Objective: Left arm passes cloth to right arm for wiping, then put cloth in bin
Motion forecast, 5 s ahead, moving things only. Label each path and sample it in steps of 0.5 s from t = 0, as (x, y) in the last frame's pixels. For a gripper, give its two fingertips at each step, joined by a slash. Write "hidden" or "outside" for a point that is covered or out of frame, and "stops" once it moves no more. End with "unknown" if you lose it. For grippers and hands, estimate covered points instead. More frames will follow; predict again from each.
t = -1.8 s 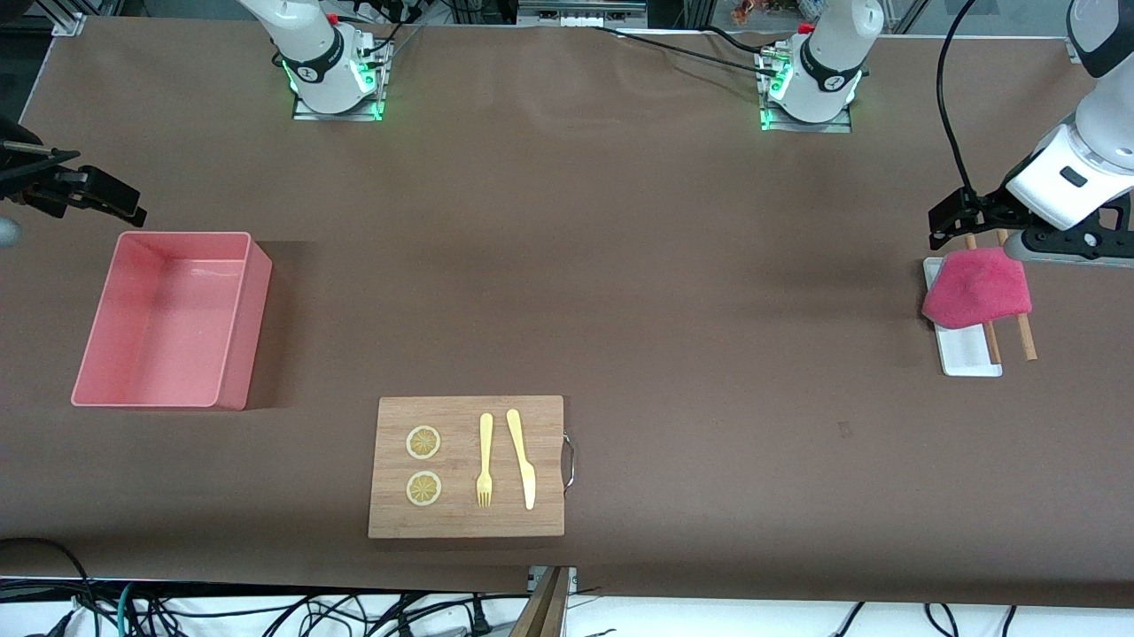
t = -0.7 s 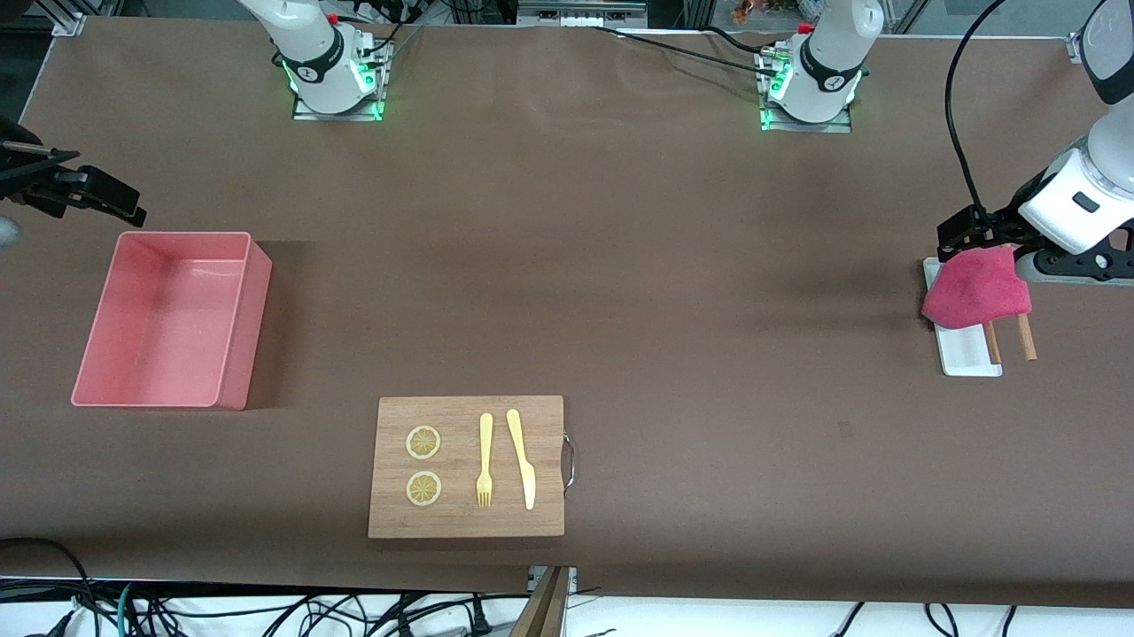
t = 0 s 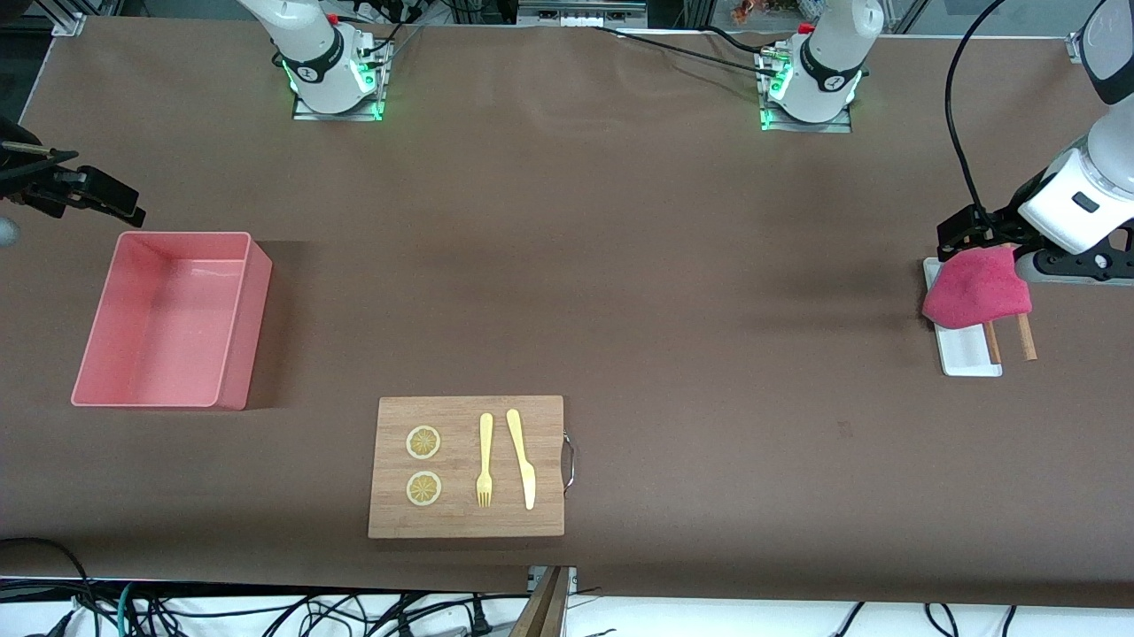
robot's left gripper: (941, 255)/(1011, 259) (939, 251)/(1009, 254) (920, 208)/(986, 212) (921, 219)/(982, 237) (906, 275)/(954, 310) (917, 324)/(951, 363) (920, 314)/(948, 349) (923, 297)/(949, 329) (930, 297)/(954, 323) (938, 306)/(944, 312) (947, 316)/(948, 317)
robot's right gripper: (65, 212)/(138, 220) (65, 212)/(138, 220) (65, 212)/(138, 220) (65, 215)/(138, 223) (62, 217)/(135, 226) (58, 223)/(132, 227) (57, 224)/(132, 227) (58, 223)/(132, 228) (63, 225)/(137, 230) (79, 230)/(150, 235) (91, 231)/(160, 236)

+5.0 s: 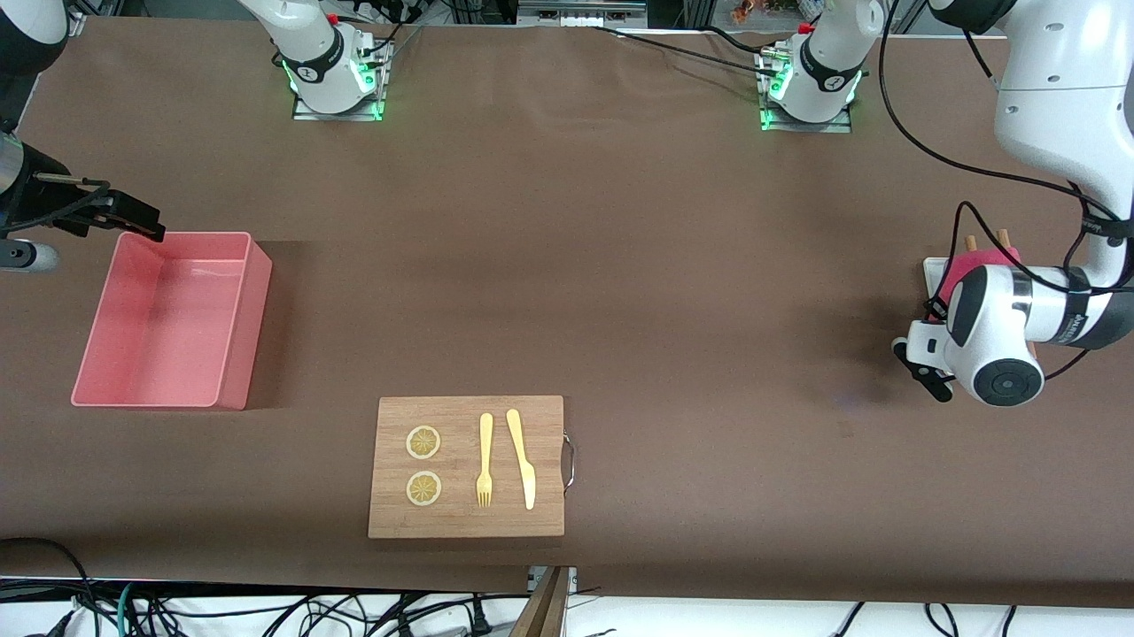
pink cloth: (980, 287) (898, 282) (817, 278) (735, 274) (647, 278) (559, 282) (536, 278) (530, 274) stops
robot's left gripper: (945, 315)/(946, 316) (940, 296)/(941, 297) (888, 264)/(889, 265) (757, 248)/(759, 248) (649, 275)/(651, 276) (554, 268)/(555, 269) (499, 248)/(500, 249) stops
robot's right gripper: (89, 231)/(159, 236) (121, 245)/(184, 252) (198, 245)/(246, 268) (307, 268)/(338, 305) (397, 286)/(418, 331) (447, 304)/(463, 350) (486, 304)/(502, 349) (494, 286)/(515, 330) (487, 261)/(515, 301) (484, 256)/(507, 282) (489, 274)/(489, 275)

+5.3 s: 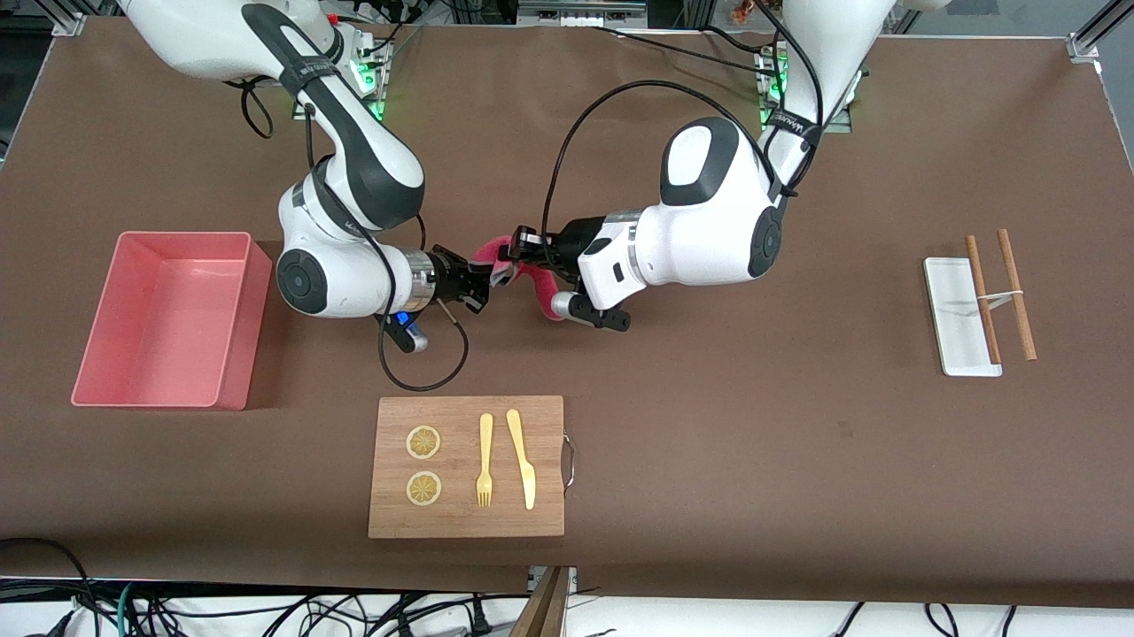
pink cloth: (521, 276) (506, 280) (485, 282) (490, 275) (432, 289) (369, 301) (360, 307) (387, 309) (456, 322) (480, 314) (447, 311)
robot's left gripper: (500, 252)/(502, 253) (494, 251)/(513, 259) (542, 256)/(591, 282) (686, 273)/(744, 295) (825, 272)/(898, 285) (930, 238)/(1004, 241) (957, 222)/(1030, 221) (944, 222)/(1017, 223) (934, 222)/(1007, 224) stops
robot's right gripper: (487, 277)/(487, 278) (482, 274)/(483, 275) (477, 252)/(477, 252) (465, 250)/(465, 250) (377, 293)/(377, 293) (297, 312)/(298, 312) (313, 319)/(314, 320) (392, 324)/(393, 325) (470, 319)/(471, 320) (498, 315)/(499, 316) (416, 321)/(416, 322)

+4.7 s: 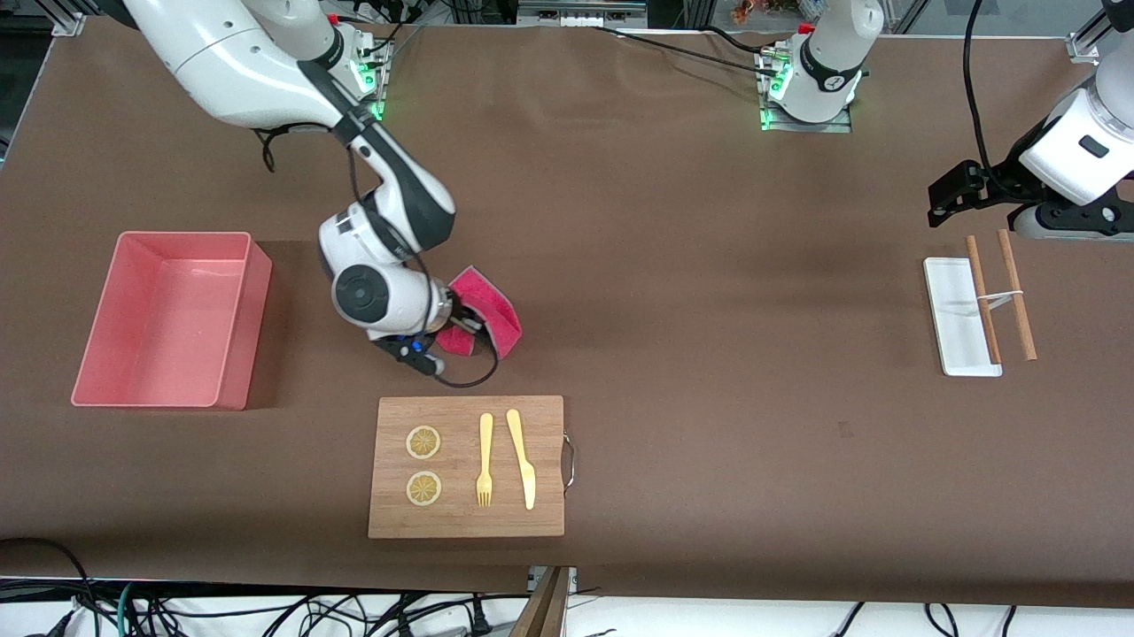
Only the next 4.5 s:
pink cloth: (478, 313) (420, 310) (364, 315) (267, 291) (165, 271) (158, 285) (197, 298) (205, 300) (207, 306) (209, 311)
robot's right gripper: (466, 314)/(467, 314) (381, 325)/(381, 325) (318, 333)/(319, 333) (228, 281)/(229, 281) (100, 250)/(101, 250) (107, 266)/(109, 266) (159, 297)/(161, 297) (174, 311)/(183, 311) (110, 314)/(159, 312) (86, 278)/(151, 279)

